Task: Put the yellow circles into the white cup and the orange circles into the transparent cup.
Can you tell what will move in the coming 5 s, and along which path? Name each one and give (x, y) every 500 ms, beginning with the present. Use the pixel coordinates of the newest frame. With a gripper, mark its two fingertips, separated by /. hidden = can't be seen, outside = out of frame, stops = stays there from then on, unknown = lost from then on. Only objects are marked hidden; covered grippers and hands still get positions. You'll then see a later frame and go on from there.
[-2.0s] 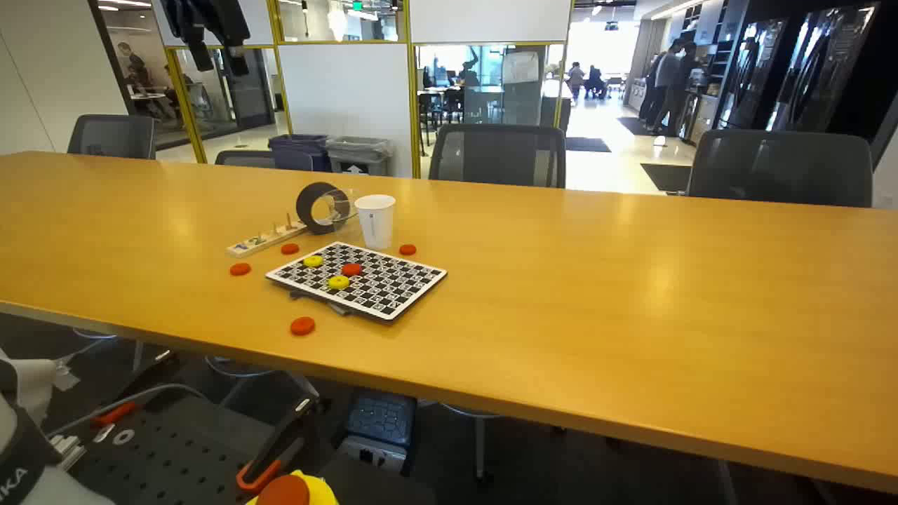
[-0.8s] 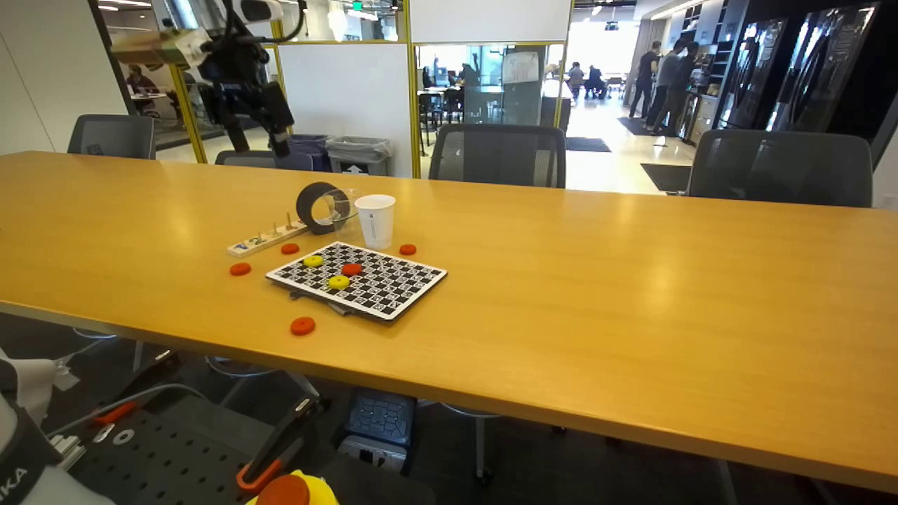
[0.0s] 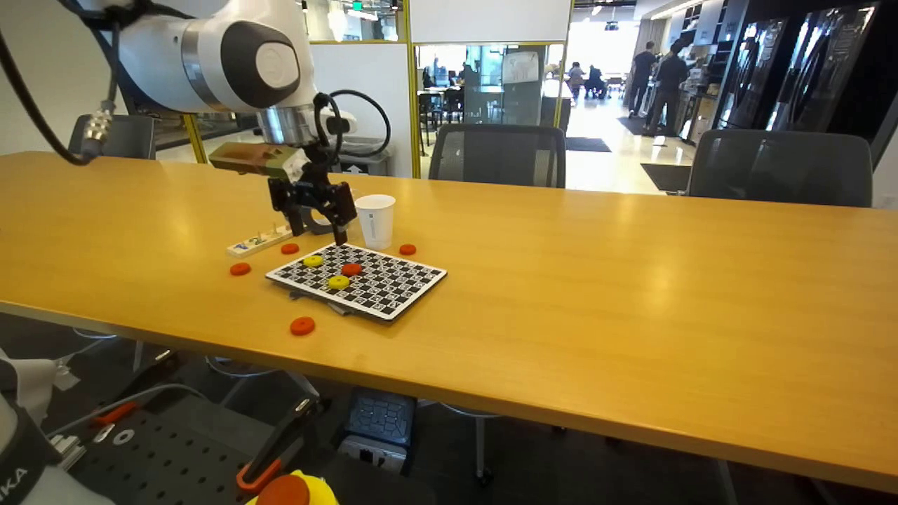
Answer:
yellow disc: (338, 282) (338, 282) (338, 282) (338, 282) (347, 272) (359, 260) (369, 239) (376, 192) hidden hidden hidden
gripper: (341, 242)/(301, 235) (353, 267)/(313, 258) (356, 281)/(317, 271) (358, 287)/(320, 277) (357, 290)/(333, 283) (359, 286)/(342, 281) (384, 234)/(367, 231) (388, 193)/(371, 192) (381, 194)/(365, 192) (387, 199)/(361, 196) (406, 185)/(367, 187)

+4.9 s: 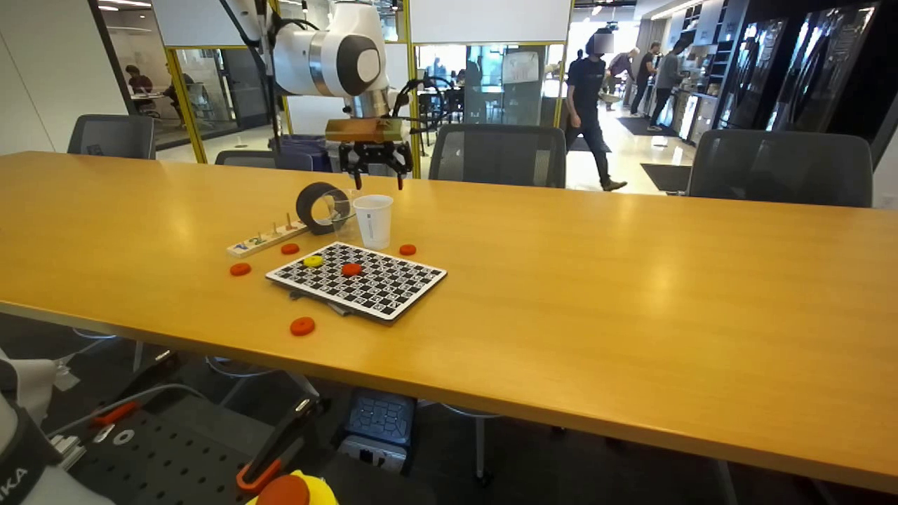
orange disc: (407, 250) (407, 250) (407, 250) (407, 250) (407, 250) (407, 250) (407, 250) (407, 250) (409, 249) (415, 246) (426, 221)
gripper: (400, 188)/(362, 189) (422, 186)/(383, 194) (422, 203)/(388, 214) (422, 222)/(391, 235) (426, 233)/(396, 247) (429, 236)/(399, 250) (431, 238)/(401, 251) (431, 240)/(401, 254) (430, 241)/(401, 254) (424, 244)/(410, 251) (435, 229)/(421, 235)

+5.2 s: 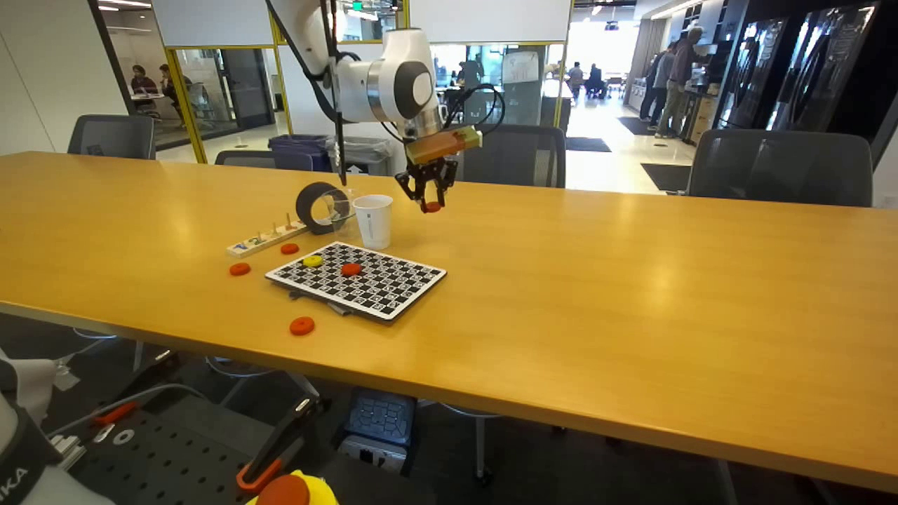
orange disc: (432, 206) (395, 172) (358, 175) (344, 179) (341, 201) (345, 225) (347, 233) stops
gripper: (441, 207)/(426, 212) (406, 169)/(391, 175) (365, 173)/(351, 179) (353, 179)/(338, 184) (350, 184)/(333, 190) (356, 179)/(322, 190) (333, 188)/(296, 198) (306, 205)/(266, 216) (302, 224)/(261, 234) (305, 234)/(265, 244) (309, 239)/(270, 249)

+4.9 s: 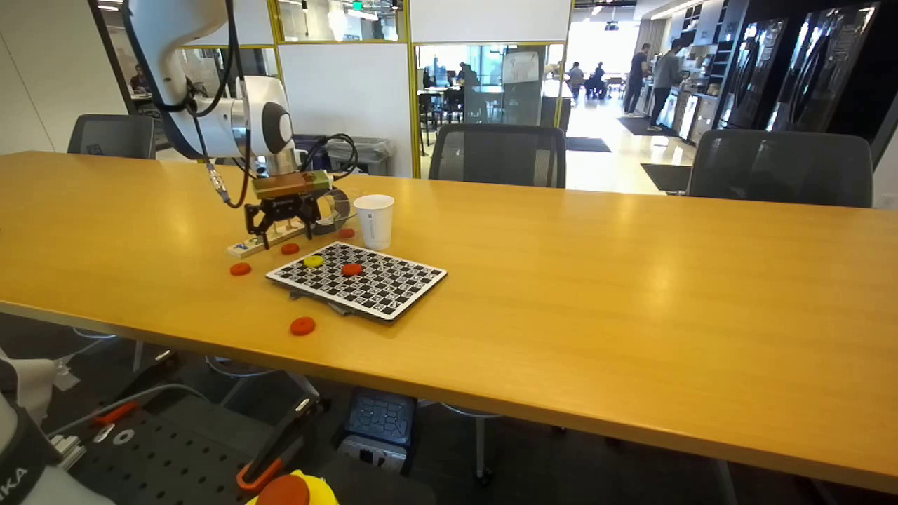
orange disc: (289, 248) (289, 248) (293, 248) (290, 227) (287, 206) (291, 189) (320, 185) (343, 194) (351, 225) stops
gripper: (308, 238)/(269, 248) (311, 242)/(273, 251) (306, 246)/(284, 251) (299, 246)/(282, 250) (285, 219)/(267, 223) (302, 185)/(284, 189) (336, 177)/(320, 182) (350, 184)/(335, 189) (356, 184)/(331, 191) (344, 183)/(307, 192) (299, 200)/(256, 210)

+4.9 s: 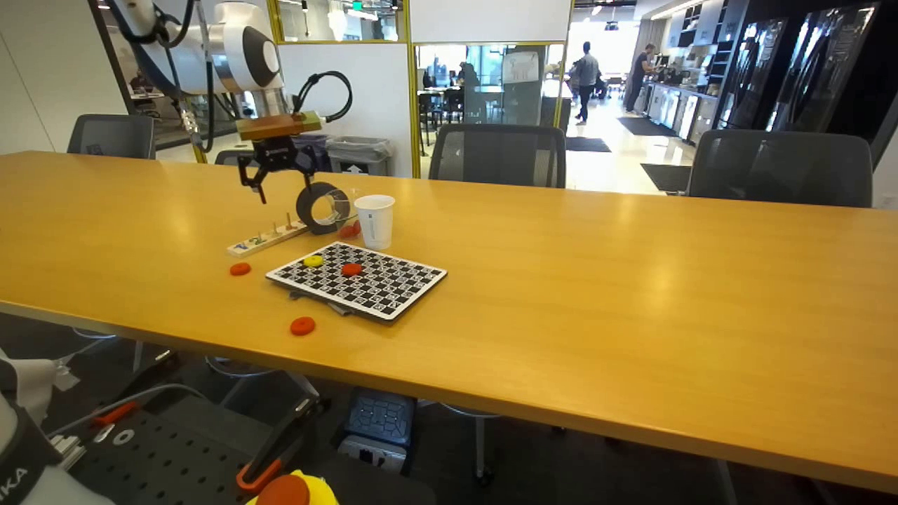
orange disc: (240, 269) (240, 269) (240, 269) (240, 269) (240, 269) (240, 269) (258, 246) (278, 221) (298, 198) (320, 193) (342, 187)
gripper: (310, 192)/(269, 202) (273, 223)/(228, 234) (259, 242)/(212, 254) (258, 256)/(212, 268) (261, 261)/(215, 272) (260, 263)/(222, 273) (255, 265)/(235, 271) (281, 243)/(262, 249) (309, 193)/(292, 199) (336, 178)/(320, 184) (356, 183)/(340, 189)

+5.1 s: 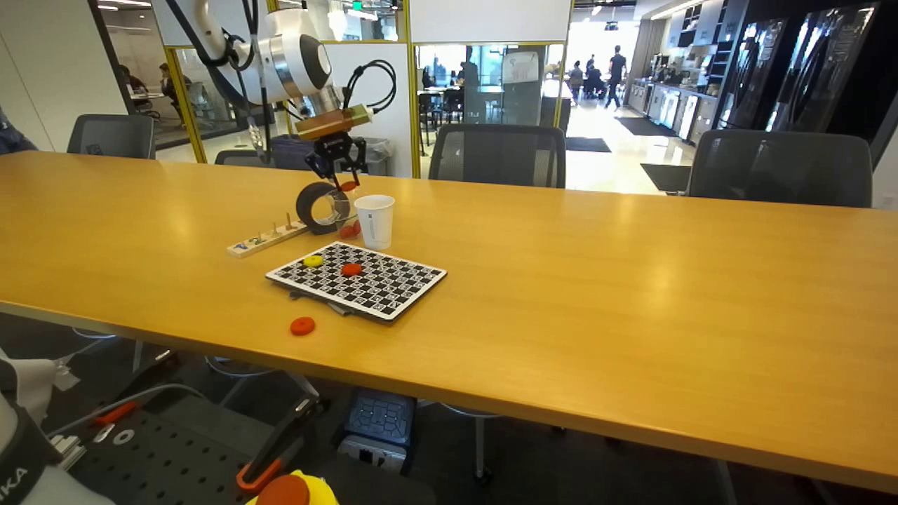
orange disc: (348, 185) (344, 194) (347, 229) stops
yellow disc: (313, 261) (313, 261) (313, 261) (313, 261) (313, 261) (313, 261) (313, 261) (313, 261) (313, 261) (321, 260) (330, 254)
gripper: (357, 185)/(342, 190) (355, 186)/(335, 192) (360, 181)/(324, 191) (336, 195)/(296, 202) (326, 226)/(286, 228) (328, 245)/(289, 242) (331, 257)/(294, 251) (334, 262)/(298, 256) (333, 265)/(300, 258) (331, 263)/(315, 260) (343, 250)/(328, 248)

